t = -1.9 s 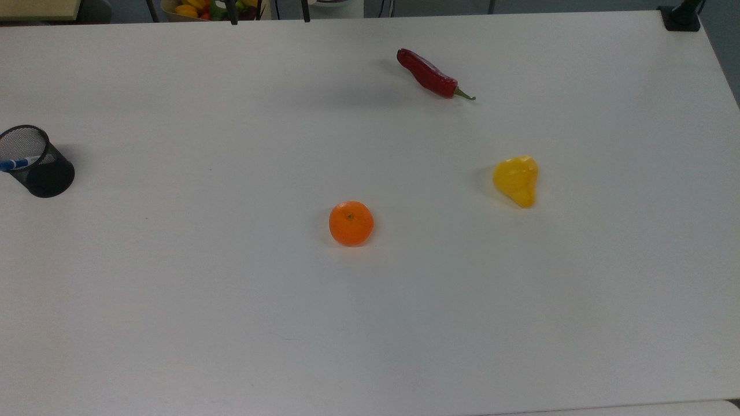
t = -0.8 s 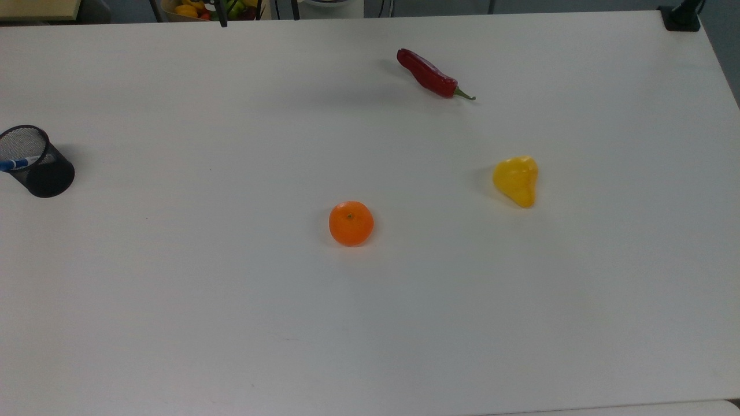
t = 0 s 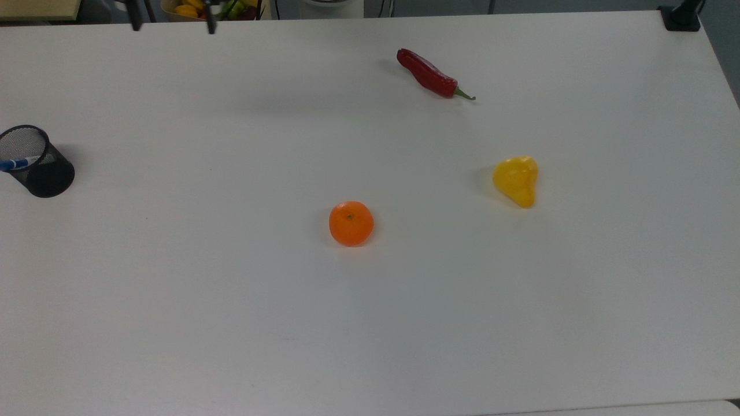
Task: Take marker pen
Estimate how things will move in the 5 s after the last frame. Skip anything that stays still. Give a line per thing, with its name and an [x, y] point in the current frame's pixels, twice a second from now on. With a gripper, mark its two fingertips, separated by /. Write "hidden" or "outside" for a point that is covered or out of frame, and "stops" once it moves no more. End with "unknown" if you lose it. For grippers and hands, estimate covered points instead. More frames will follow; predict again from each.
blue and white marker pen: [27, 162] [27, 162] [27, 162] [27, 162] [27, 162] [27, 162] [27, 162] [26, 161] [20, 160] [10, 158] hidden
gripper: [141, 30]/[208, 34] [73, 47]/[125, 56] [20, 81]/[68, 98] outside/[33, 132] outside/[34, 166] outside/[23, 174] outside/[20, 177] outside/[13, 179] outside/[0, 174] outside outside

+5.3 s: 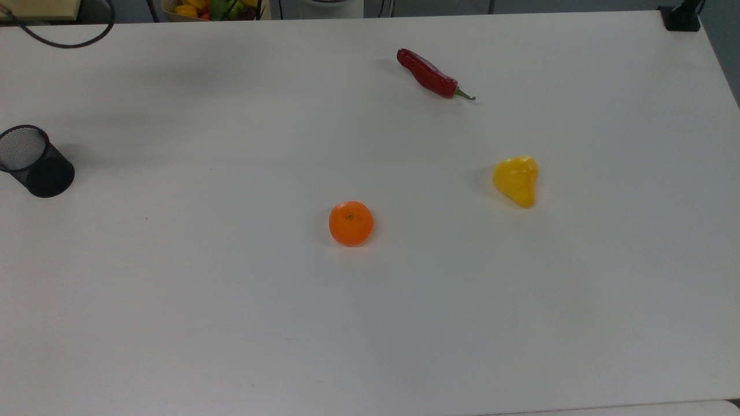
blue and white marker pen: hidden [96, 127] [200, 127] [308, 131] [381, 148] [411, 169] [417, 188] [416, 194] stops
gripper: outside [35, 131]/[46, 135] [190, 149]/[201, 150] [316, 156]/[326, 156] [388, 171]/[397, 170] [411, 208]/[420, 206] [422, 222]/[431, 220] [414, 228]/[431, 224] [393, 228]/[442, 217] [379, 227]/[432, 217] [315, 130]/[378, 129]

